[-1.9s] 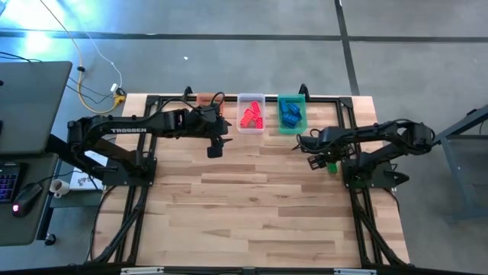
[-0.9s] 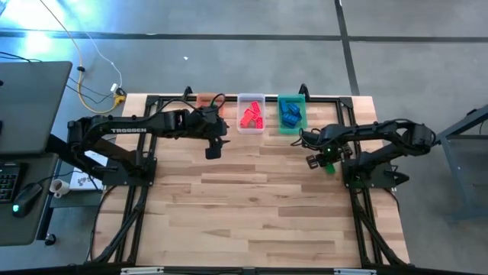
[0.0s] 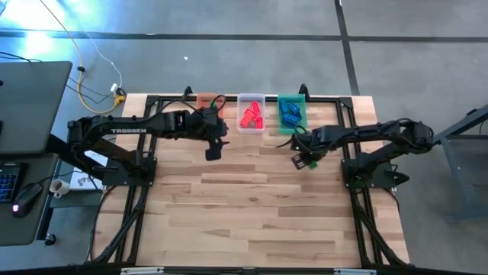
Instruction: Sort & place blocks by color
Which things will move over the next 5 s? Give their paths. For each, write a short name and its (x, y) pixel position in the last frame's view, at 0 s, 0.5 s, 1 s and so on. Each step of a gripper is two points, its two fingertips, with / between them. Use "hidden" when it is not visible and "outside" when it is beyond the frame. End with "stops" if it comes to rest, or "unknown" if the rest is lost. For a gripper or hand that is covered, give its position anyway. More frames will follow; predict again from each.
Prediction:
green block: (311, 163) hidden (267, 161) (257, 162) (254, 157) (252, 153) (250, 150) (250, 151) (242, 141) (226, 116) (216, 103)
robot's left gripper: (228, 130)/(229, 142) (230, 138)/(231, 151) (236, 157)/(235, 169) (246, 158)/(245, 171) (250, 154)/(249, 167) (251, 150)/(251, 163) (253, 145)/(253, 160) (253, 152)/(253, 158) (250, 148)/(250, 155) (225, 113)/(227, 118) (211, 104)/(214, 107)
robot's right gripper: (307, 160)/(311, 158) (286, 155)/(290, 152) (264, 165)/(266, 160) (254, 167)/(255, 161) (251, 162)/(252, 155) (249, 157)/(251, 150) (248, 153)/(249, 147) (247, 156)/(249, 149) (248, 154)/(252, 140) (251, 151)/(255, 137) (251, 151)/(255, 137)

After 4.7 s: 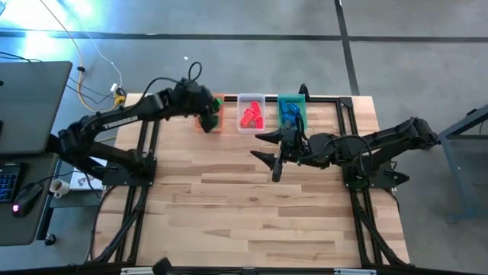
green block: (218, 103) (217, 107) (218, 118) stops
robot's left gripper: (216, 105)/(218, 109) (211, 107)/(213, 110) (209, 103)/(215, 111) (211, 114)/(214, 125) (196, 133)/(196, 145) (192, 144)/(191, 157) (193, 144)/(193, 156) (189, 133)/(192, 144) (185, 126)/(190, 136) (189, 133)/(192, 144) (189, 133)/(192, 144)
robot's right gripper: (251, 151)/(255, 137) (251, 150)/(255, 137) (251, 151)/(255, 137) (261, 153)/(264, 138) (271, 140)/(276, 129) (290, 142)/(295, 132) (298, 145)/(302, 136) (300, 149)/(303, 139) (299, 156)/(302, 145) (301, 159)/(302, 148) (305, 157)/(306, 146)

